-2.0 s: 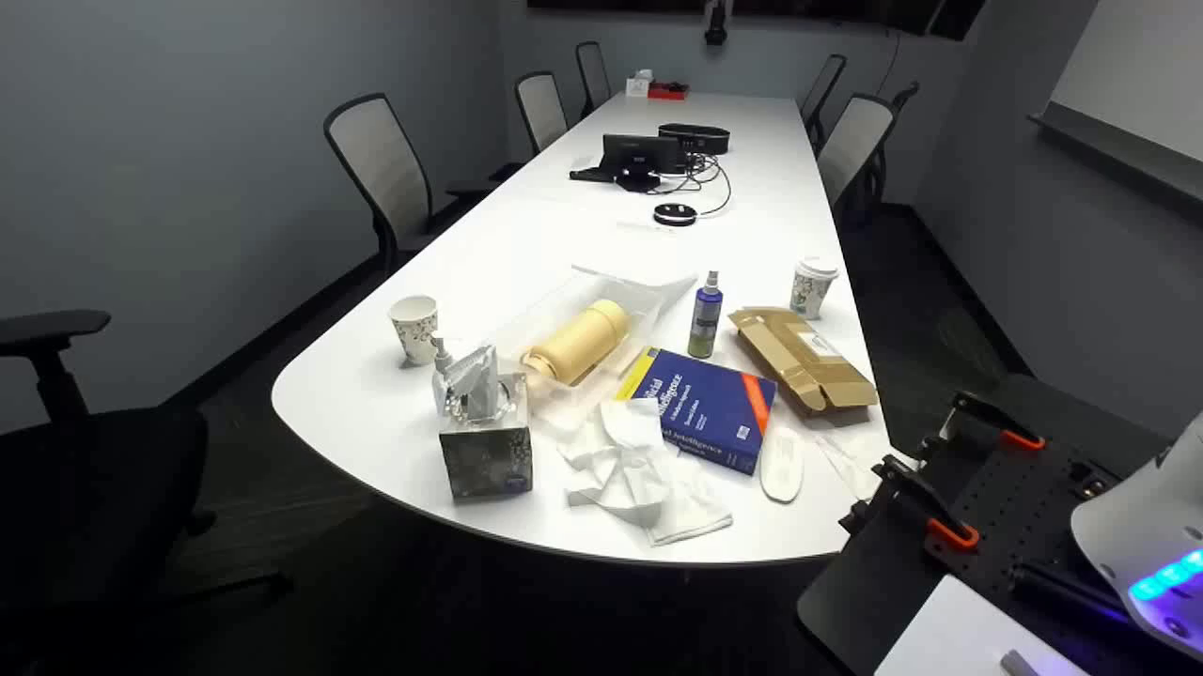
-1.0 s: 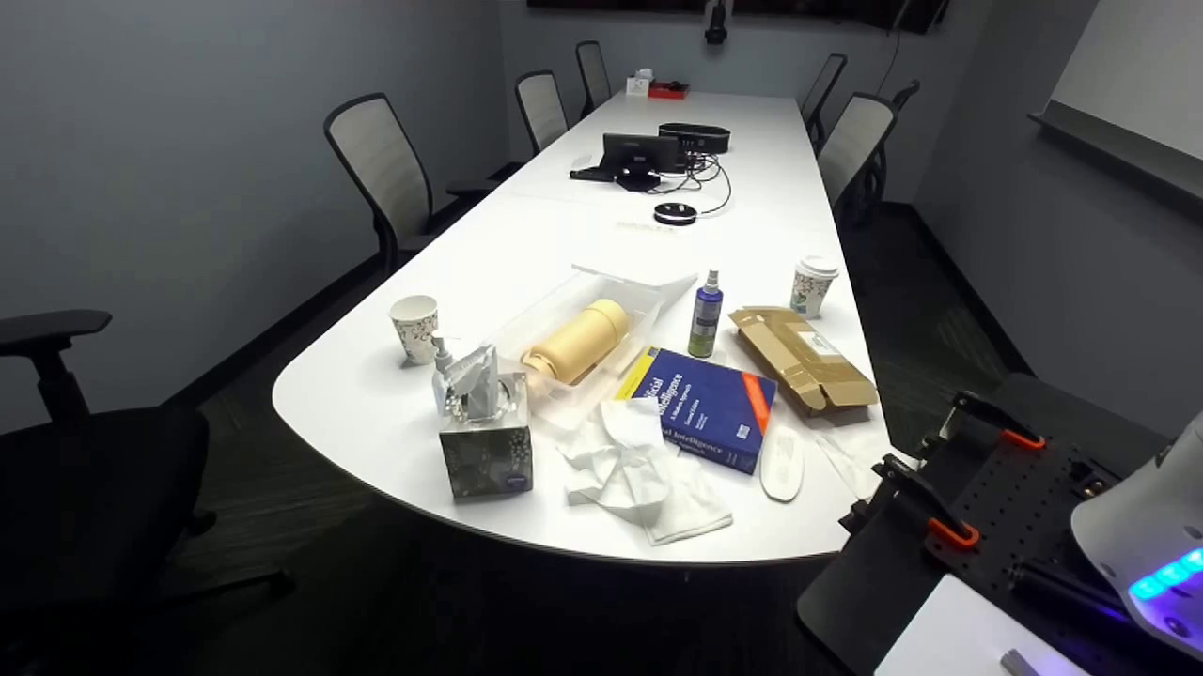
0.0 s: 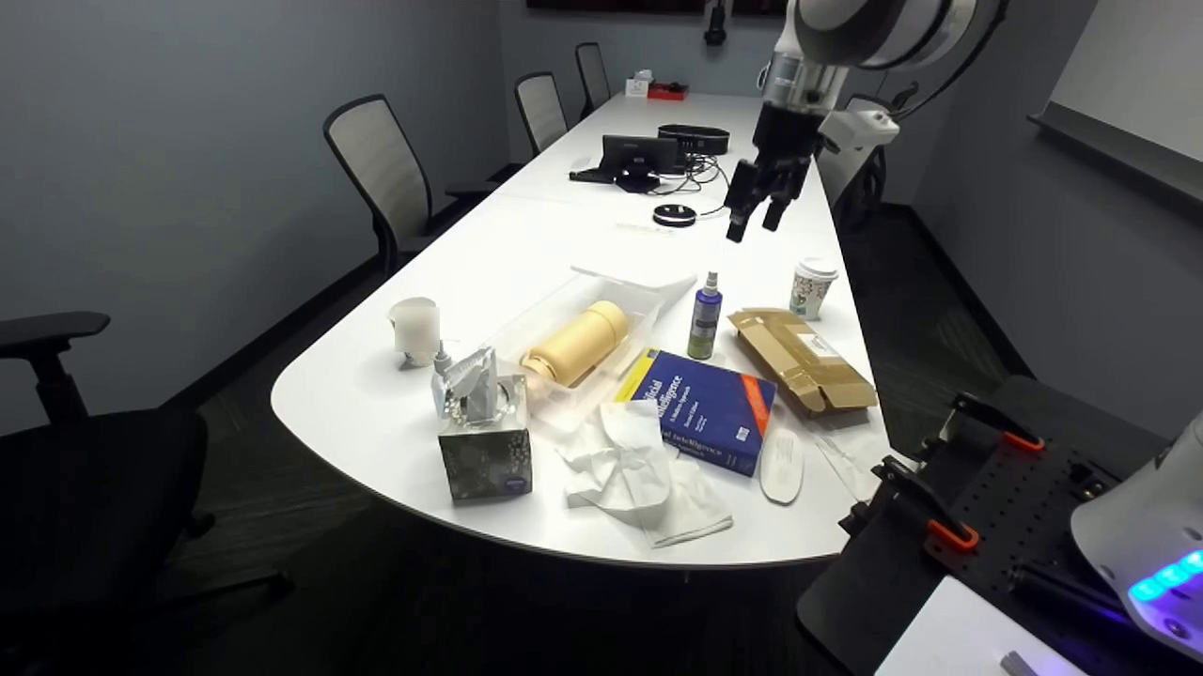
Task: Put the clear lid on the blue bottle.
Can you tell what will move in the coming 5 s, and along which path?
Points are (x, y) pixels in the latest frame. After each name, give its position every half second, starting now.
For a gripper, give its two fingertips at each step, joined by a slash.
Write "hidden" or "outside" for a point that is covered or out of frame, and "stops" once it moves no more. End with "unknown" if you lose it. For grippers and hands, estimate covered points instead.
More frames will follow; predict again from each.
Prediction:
gripper: (767, 226)/(735, 237) (763, 297)/(729, 309) (767, 331)/(730, 341) (756, 335)/(719, 343) (752, 339)/(713, 346) (752, 340)/(714, 347) (746, 337)/(707, 343) (746, 350)/(706, 356) (741, 361)/(705, 366) (726, 369)/(712, 372) (722, 371)/(711, 372)

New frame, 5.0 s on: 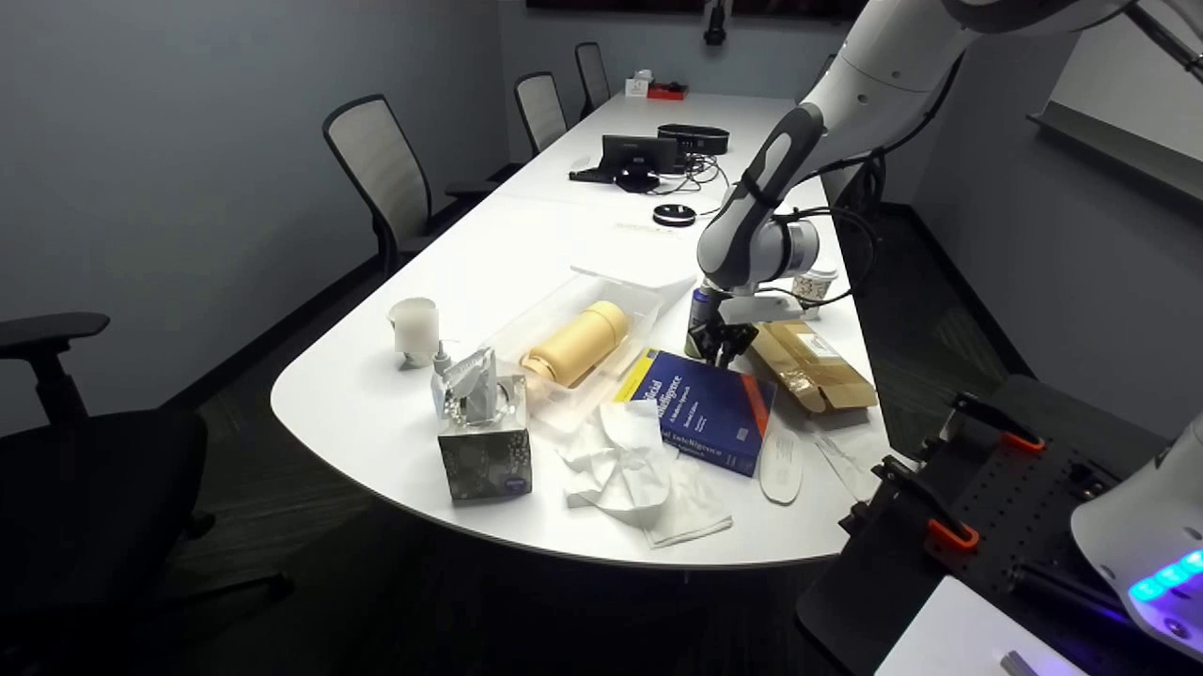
clear plastic lid: (716, 361) (718, 357) (727, 334) (733, 300) (730, 272) (722, 269) (712, 265) stops
gripper: (722, 371)/(711, 372) (723, 363)/(712, 364) (734, 337)/(721, 338) (741, 301)/(729, 302) (737, 273)/(725, 274) (728, 270)/(716, 272) (718, 266)/(707, 267) stops

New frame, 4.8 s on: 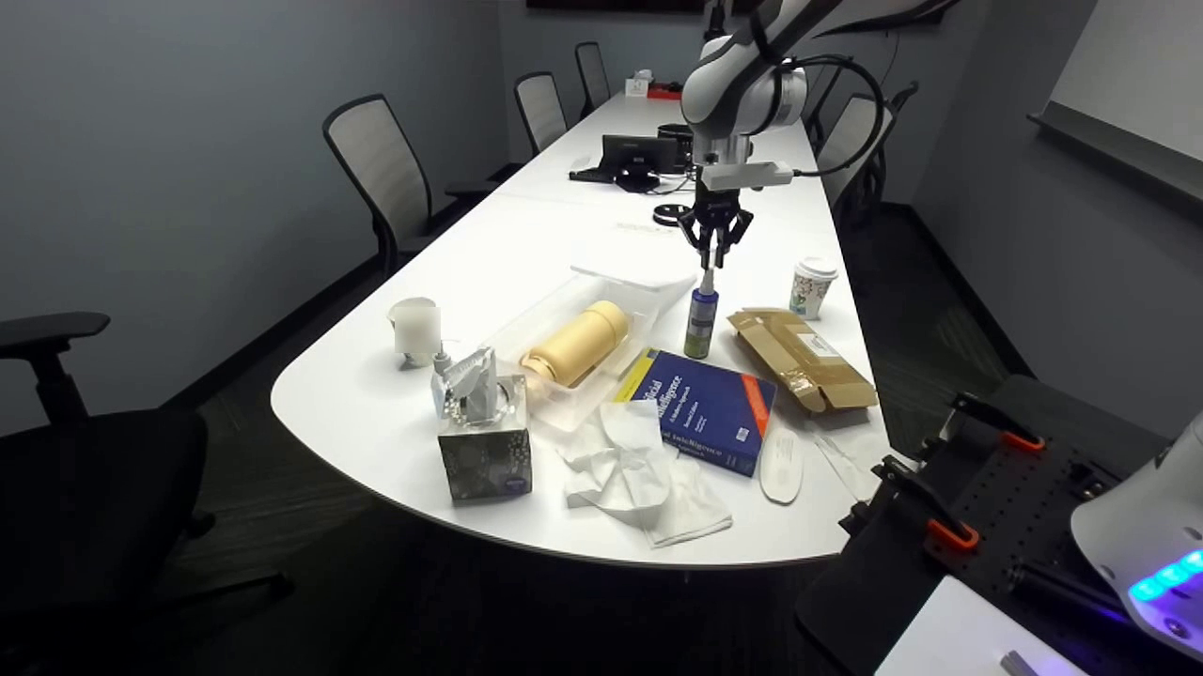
gripper: (717, 266)/(706, 268) (717, 267)/(705, 268) (716, 268)/(704, 269) (716, 270)/(705, 271) (717, 270)/(705, 271) (719, 272)/(707, 274) (720, 277)/(708, 278) (720, 276)/(708, 277) (737, 287)/(703, 291) (740, 283)/(697, 288) (736, 273)/(693, 277)

